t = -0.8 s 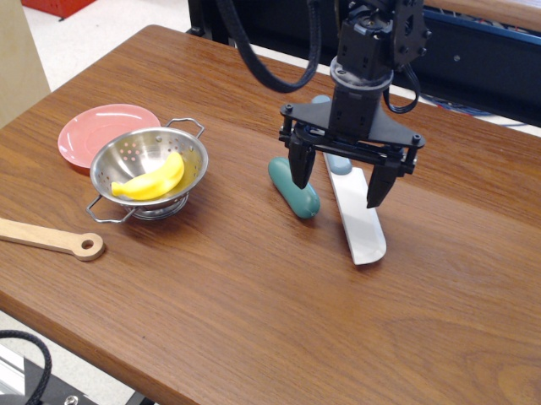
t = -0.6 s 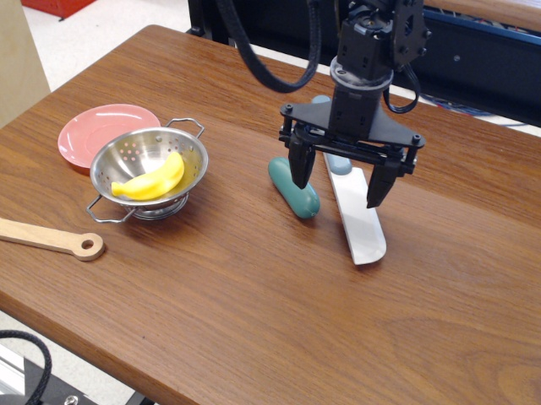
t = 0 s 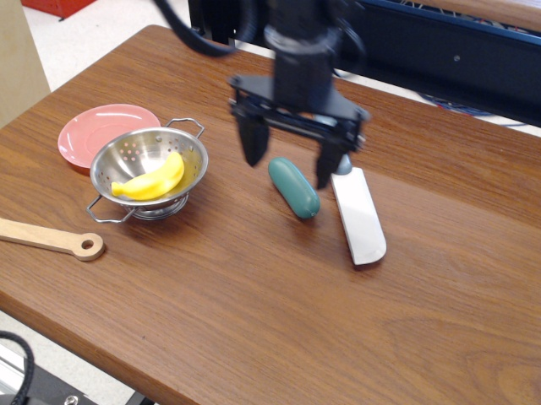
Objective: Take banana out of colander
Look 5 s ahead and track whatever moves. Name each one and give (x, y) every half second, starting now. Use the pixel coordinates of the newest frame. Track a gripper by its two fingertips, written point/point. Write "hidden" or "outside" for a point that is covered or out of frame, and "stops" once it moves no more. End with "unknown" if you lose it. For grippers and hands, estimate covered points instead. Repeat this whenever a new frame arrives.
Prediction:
yellow toy banana: (153, 181) (153, 181) (153, 181) (153, 181) (153, 181) (154, 183) (163, 195) (182, 220) (200, 245) (231, 304) (240, 325)
black robot gripper: (252, 165)/(321, 187) (174, 121)/(226, 152) (133, 123)/(176, 153) (121, 145)/(160, 172) (126, 167)/(162, 189) (134, 184)/(164, 201) (149, 197)/(171, 211) (169, 223)/(192, 239) (188, 250)/(212, 267) (218, 309)/(241, 330) (219, 324)/(251, 360)

